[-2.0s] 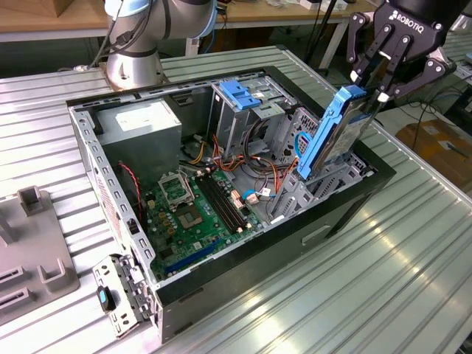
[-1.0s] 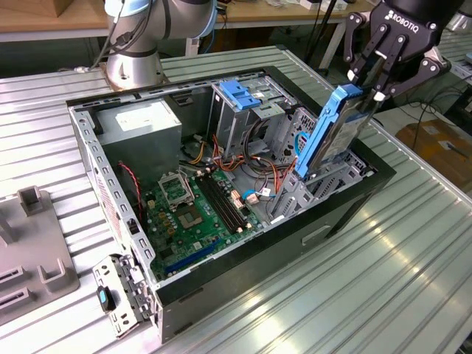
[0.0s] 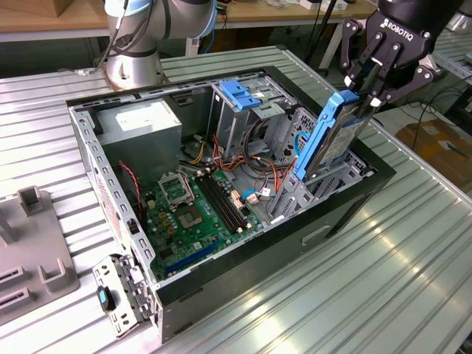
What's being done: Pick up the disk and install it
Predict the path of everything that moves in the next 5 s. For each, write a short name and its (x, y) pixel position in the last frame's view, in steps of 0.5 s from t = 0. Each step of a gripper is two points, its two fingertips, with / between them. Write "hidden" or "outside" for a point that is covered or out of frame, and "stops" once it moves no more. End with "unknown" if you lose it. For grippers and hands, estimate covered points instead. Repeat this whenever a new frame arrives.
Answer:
hard disk in blue caddy: (337, 133) (334, 137) (330, 145) (328, 149) (326, 154) (324, 157) (322, 160) (320, 163) (317, 168) (315, 172) (313, 176)
gripper: (347, 104)/(360, 115) (344, 110)/(356, 121) (340, 116)/(353, 127) (337, 122)/(349, 132) (335, 126)/(347, 136) (333, 131)/(344, 141) (332, 132)/(343, 142) (330, 137)/(341, 148) (327, 143)/(337, 154) (324, 149)/(334, 159) (323, 150)/(334, 160)

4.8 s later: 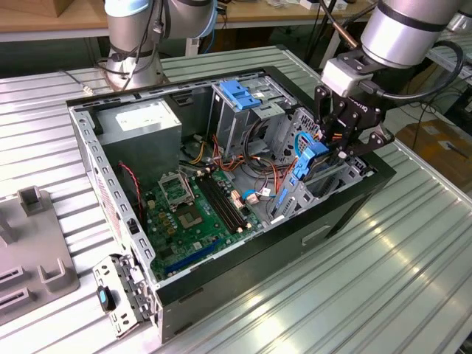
hard disk in blue caddy: (314, 174) (311, 179) (309, 183) (306, 188) stops

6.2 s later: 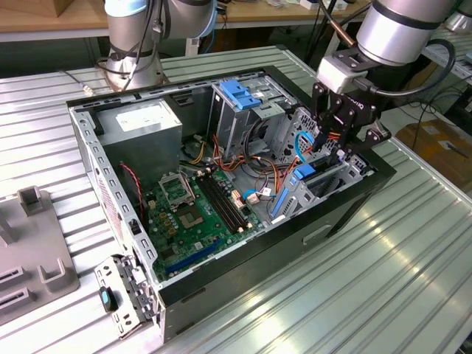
gripper: (320, 146)/(333, 159) (321, 143)/(334, 157) (321, 140)/(334, 153) (318, 140)/(330, 153) (317, 141)/(329, 154) (317, 142)/(328, 153) (321, 147)/(323, 149) (322, 147)/(322, 148) (322, 147)/(322, 148) (323, 146)/(323, 146) (325, 142)/(326, 142)

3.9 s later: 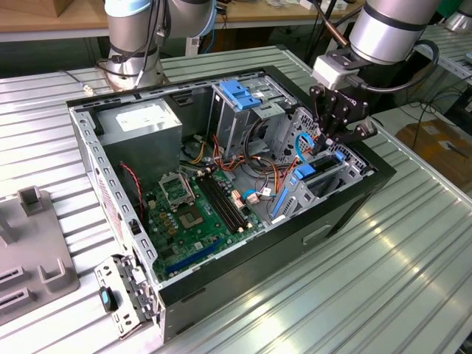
gripper: (322, 147)/(322, 148) (322, 147)/(323, 147) (325, 142)/(326, 142) (325, 142)/(326, 142) (321, 138)/(330, 146) (318, 137)/(330, 149) (316, 140)/(327, 152) (315, 140)/(327, 152) (314, 138)/(325, 151) stops

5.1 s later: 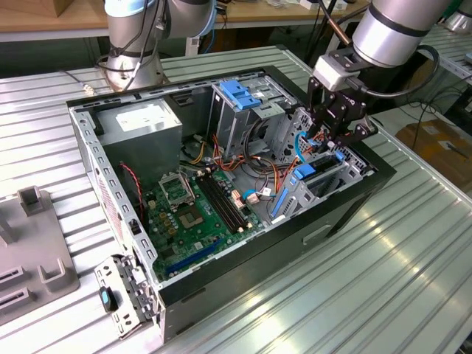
gripper: (313, 136)/(324, 149) (315, 140)/(321, 146) (317, 142)/(319, 144) (318, 140)/(320, 142) (319, 141)/(322, 144) (321, 144)/(323, 147) (322, 145)/(325, 148) (323, 149)/(325, 151) stops

